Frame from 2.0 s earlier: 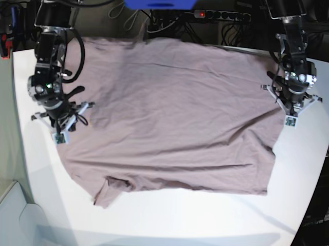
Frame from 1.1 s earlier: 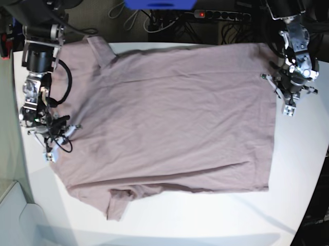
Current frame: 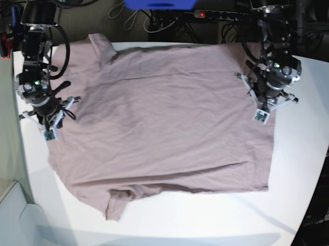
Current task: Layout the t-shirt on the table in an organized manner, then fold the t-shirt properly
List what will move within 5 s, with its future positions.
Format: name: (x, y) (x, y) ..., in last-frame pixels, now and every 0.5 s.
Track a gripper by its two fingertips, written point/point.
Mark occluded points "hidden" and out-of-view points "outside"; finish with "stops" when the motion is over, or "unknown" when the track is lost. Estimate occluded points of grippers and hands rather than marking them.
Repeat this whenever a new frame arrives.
mauve t-shirt: (161, 120) (156, 126) (158, 130) (168, 136) (171, 132) (173, 129) (171, 126) (170, 120) (169, 123) stops
robot's left gripper: (257, 99)/(257, 99) (250, 109)/(249, 109) (263, 120)/(263, 120) (278, 102)/(278, 101) (278, 98)/(278, 98) (280, 95)/(280, 95) (285, 109)/(285, 109) (285, 113)/(284, 113) (275, 119)/(275, 119) (271, 136)/(271, 136) (293, 128)/(293, 128)
robot's right gripper: (61, 126)/(60, 126) (62, 117)/(62, 117) (69, 112)/(68, 112) (67, 124)/(67, 124) (61, 112)/(60, 112) (90, 76)/(89, 76) (78, 63)/(78, 63) (74, 74)/(73, 74) (76, 80)/(75, 81) (74, 123)/(73, 123) (93, 172)/(93, 172)

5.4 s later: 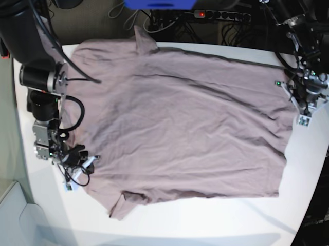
robot's left gripper: (297, 105)/(296, 104) (297, 87)/(297, 87) (294, 80)/(294, 80) (294, 82)/(294, 82) (295, 82)/(295, 82) (295, 82)/(294, 82) (296, 84)/(296, 84) (319, 86)/(295, 82) (314, 75)/(289, 75) (307, 79)/(282, 80) (295, 80)/(293, 80)
robot's right gripper: (93, 172)/(93, 172) (72, 168)/(72, 168) (61, 169)/(61, 169) (80, 173)/(80, 173) (83, 167)/(82, 167) (68, 191)/(68, 191) (56, 161)/(55, 161) (70, 87)/(58, 91) (49, 65)/(31, 66) (42, 57)/(25, 58) (39, 51)/(32, 51)

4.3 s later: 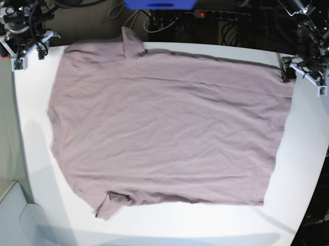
mauve t-shirt: (166, 127) (167, 127) (168, 127) (170, 127) (169, 127) (166, 129) (156, 132) stops
robot's left gripper: (307, 77)/(283, 78) (296, 80)/(292, 80) (294, 80)/(293, 80) (292, 80)/(291, 80) (292, 80)/(291, 80) (291, 80)/(290, 80) (273, 79)/(273, 79) (272, 76)/(271, 76) stops
robot's right gripper: (42, 58)/(25, 59) (40, 55)/(24, 55) (45, 40)/(35, 41) (62, 63)/(47, 64) (69, 74)/(69, 74) (62, 98)/(61, 98) (36, 113)/(36, 113) (35, 98)/(35, 98) (62, 66)/(48, 67) (71, 55)/(57, 55) (67, 59)/(66, 59)

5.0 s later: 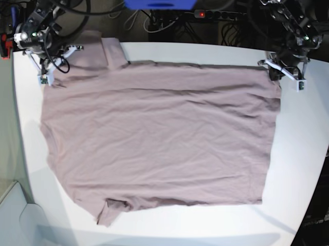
mauve t-shirt: (156, 130) (156, 131) (156, 133) (156, 143) (157, 148) (158, 151) (158, 152) stops
robot's left gripper: (272, 76)/(271, 76) (283, 85)/(282, 85) (288, 93)/(287, 93) (291, 113)/(290, 113) (285, 122)/(284, 122) (285, 130)/(284, 130) (281, 132)/(281, 132) (282, 140)/(282, 140) (282, 144)/(281, 144) (285, 143)/(278, 144) (292, 130)/(273, 133)
robot's right gripper: (67, 59)/(66, 59) (59, 70)/(58, 70) (61, 81)/(61, 81) (54, 100)/(53, 100) (59, 121)/(58, 121) (62, 132)/(61, 132) (74, 144)/(73, 144) (70, 148)/(69, 148) (71, 149)/(70, 149) (72, 148)/(69, 148) (64, 137)/(51, 139)

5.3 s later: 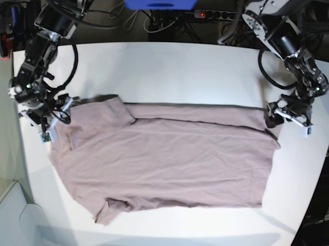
mauve t-shirt: (158, 154) (158, 154) (158, 154) (162, 152) (164, 150) (163, 149) (161, 148) (163, 151) (165, 149) (168, 137) (172, 122)
robot's left gripper: (285, 121)/(268, 125) (276, 121)/(275, 121) (276, 120)/(275, 120) (279, 117)/(278, 117) (282, 113)/(281, 113) (281, 113)/(280, 114) (281, 111)/(280, 111) (296, 121)/(295, 121) (294, 107)/(293, 107) (302, 106)/(301, 106) (299, 81)/(298, 81)
robot's right gripper: (69, 120)/(55, 123) (59, 116)/(45, 118) (63, 110)/(50, 111) (55, 108)/(54, 108) (56, 103)/(51, 104) (65, 106)/(53, 107) (50, 107)/(48, 108) (41, 126)/(39, 126) (41, 113)/(39, 113) (39, 119)/(37, 119) (48, 80)/(47, 80)

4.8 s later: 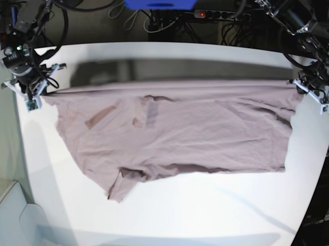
mauve t-shirt: (170, 128) (175, 113) (175, 109) stops
robot's left gripper: (301, 90)/(300, 90) (299, 73)/(298, 73) (298, 68)/(297, 68) (313, 66)/(299, 67) (312, 70)/(300, 71) (326, 66)/(305, 70) outside/(322, 76) outside/(323, 90) outside (302, 153)/(282, 155) (299, 154)/(279, 160)
robot's right gripper: (43, 93)/(42, 93) (58, 60)/(56, 60) (63, 49)/(61, 50) (54, 48)/(40, 51) (40, 94)/(25, 97) (79, 148)/(62, 153) (92, 164)/(78, 166) (96, 154)/(83, 156) (94, 153)/(93, 154) (93, 153)/(92, 153) (90, 151)/(89, 152)

